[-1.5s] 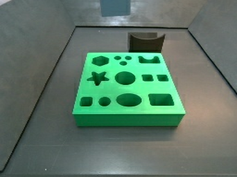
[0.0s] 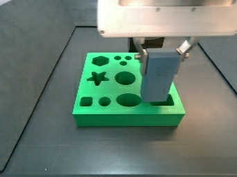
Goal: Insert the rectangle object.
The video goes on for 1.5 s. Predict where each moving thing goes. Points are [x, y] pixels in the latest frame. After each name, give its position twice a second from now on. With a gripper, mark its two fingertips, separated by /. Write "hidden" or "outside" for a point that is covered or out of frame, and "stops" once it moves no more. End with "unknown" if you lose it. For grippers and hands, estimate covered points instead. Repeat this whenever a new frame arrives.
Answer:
blue rectangular block: [159, 75] [167, 76] [172, 81] [165, 84]
robot gripper: [143, 74]/[177, 73] [150, 75]/[183, 76] [157, 79]/[188, 80] [150, 83]/[181, 85]

